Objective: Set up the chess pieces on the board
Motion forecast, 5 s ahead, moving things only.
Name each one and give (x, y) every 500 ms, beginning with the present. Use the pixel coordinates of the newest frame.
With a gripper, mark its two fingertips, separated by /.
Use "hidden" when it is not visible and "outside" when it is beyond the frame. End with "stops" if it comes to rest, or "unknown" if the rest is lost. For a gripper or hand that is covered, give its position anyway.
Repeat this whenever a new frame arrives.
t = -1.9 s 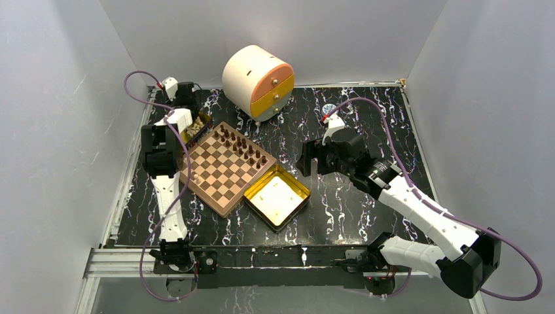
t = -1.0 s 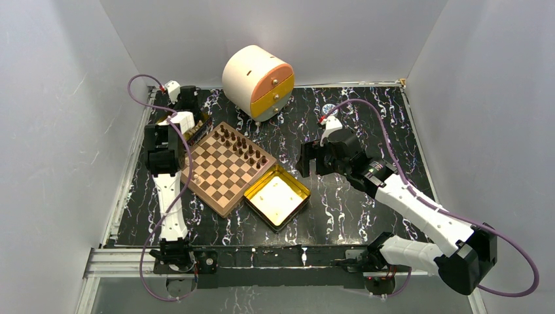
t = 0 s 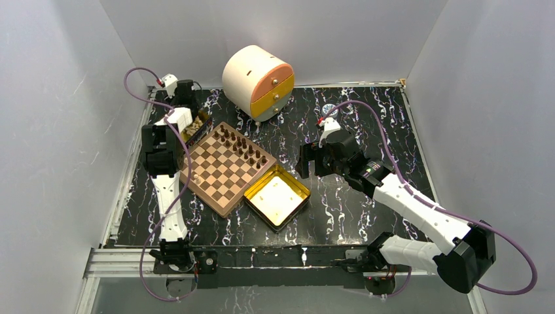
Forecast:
robot's left gripper: (175, 108)/(179, 105) (175, 110)/(178, 108) (175, 111)/(178, 109) (175, 111)/(177, 109) (176, 114)/(178, 112) (173, 110)/(175, 109) (180, 113)/(183, 111) (199, 149)/(202, 148) (210, 162)/(212, 161) (213, 167)/(216, 166) (209, 164)/(212, 163)
robot's right gripper: (296, 167)/(318, 161) (296, 167)/(318, 162) (296, 168)/(318, 162) (295, 168)/(317, 163) (294, 169)/(316, 163) (295, 169)/(317, 162) (300, 168)/(322, 161) (311, 167)/(333, 161) stops

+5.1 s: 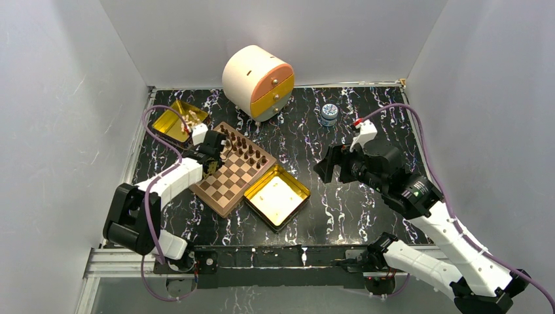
robot's left gripper: (208, 164)/(211, 163) (192, 160)/(194, 159) (190, 160)/(192, 159) (190, 161)/(192, 160) (190, 161)/(192, 160) (191, 164)/(193, 163) (190, 166)/(193, 164) (189, 166)/(193, 165) (190, 166)/(192, 165) (190, 165)/(193, 164) (185, 151)/(191, 148)

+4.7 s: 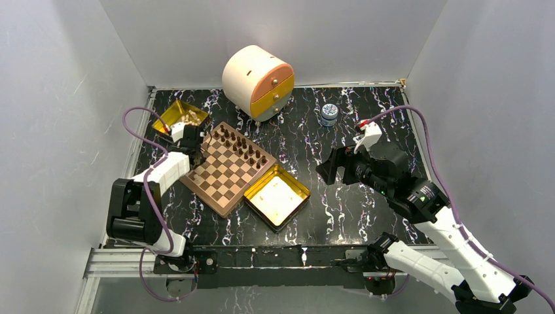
robot's left gripper: (188, 164)/(193, 161) (183, 133)/(188, 130) (185, 128)/(187, 127) (191, 136)/(194, 135) (191, 135)/(194, 134) (188, 117)/(193, 114) (192, 117)/(199, 115) (195, 117)/(199, 116) (194, 116)/(197, 115) (185, 106)/(188, 104) (181, 131)/(185, 129)
robot's right gripper: (317, 167)/(340, 162) (315, 167)/(338, 162) (311, 168)/(334, 163) (309, 166)/(332, 161) (309, 166)/(332, 161) (306, 165)/(329, 160) (304, 164)/(327, 160) (303, 163)/(326, 159) (303, 163)/(327, 159) (305, 162)/(328, 158) (312, 165)/(334, 161)

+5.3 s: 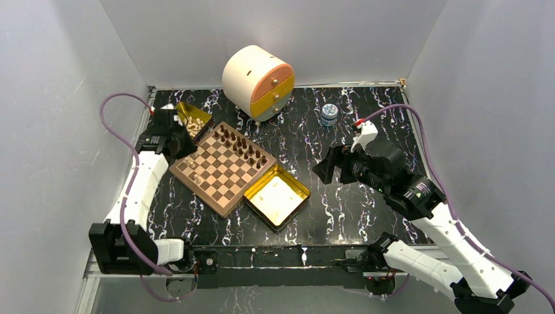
robot's left gripper: (191, 151)/(195, 149) (187, 165)/(190, 163) (175, 165)/(178, 163) (178, 168)/(181, 165) (181, 169)/(184, 167) (182, 169)/(185, 167) (183, 170)/(186, 167) (181, 171)/(186, 166) (173, 138)/(178, 135) (177, 126)/(182, 123) (180, 126)/(185, 124)

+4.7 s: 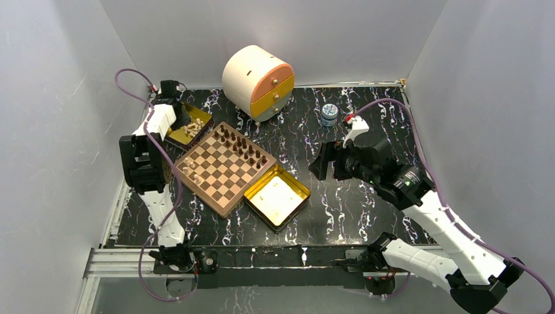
tall light wooden chess piece: (187, 122) (187, 122) (187, 122) (187, 122) (188, 115) (207, 109) (239, 126) (246, 141) (247, 146) (247, 146) (254, 140)
robot's left gripper: (179, 128)/(184, 125) (181, 126)/(186, 124) (183, 129)/(187, 128) (183, 128)/(185, 127) (183, 117)/(185, 116) (202, 120)/(205, 119) (239, 135)/(241, 134) (242, 152)/(244, 152) (243, 154)/(245, 154) (243, 154)/(245, 154) (233, 154)/(236, 154)
robot's right gripper: (310, 166)/(333, 163) (307, 163)/(330, 160) (307, 163)/(330, 159) (307, 163)/(330, 159) (307, 162)/(329, 159) (300, 160)/(321, 158) (284, 147)/(295, 146) (258, 141)/(271, 142) (247, 134)/(256, 137) (249, 134)/(250, 135) (255, 132)/(255, 132)

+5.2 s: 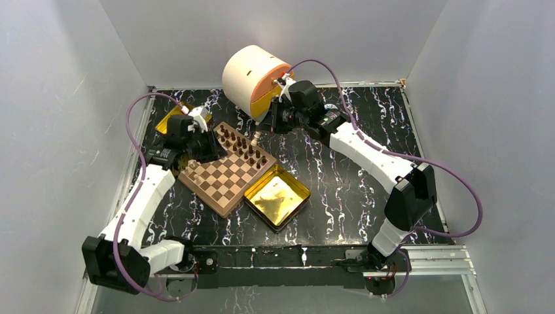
tall light wooden chess piece: (256, 138) (232, 160) hidden hidden hidden hidden hidden hidden hidden (201, 182) (201, 182)
robot's left gripper: (224, 153)/(226, 153) (190, 94)/(192, 92) (175, 76)/(178, 74) (172, 77)/(174, 75) (173, 79)/(175, 77) (171, 79)/(174, 77) (171, 79)/(174, 77) (172, 79)/(174, 77) (175, 85)/(178, 83) (190, 107)/(193, 105) (209, 150)/(212, 149)
robot's right gripper: (258, 128)/(258, 128) (233, 150)/(233, 150) (205, 178)/(205, 178) (198, 175)/(198, 175) (198, 178)/(198, 178) (197, 177)/(198, 177) (200, 179)/(200, 179) (199, 181)/(202, 177) (194, 184)/(202, 172) (212, 181)/(229, 162) (246, 189)/(265, 172)

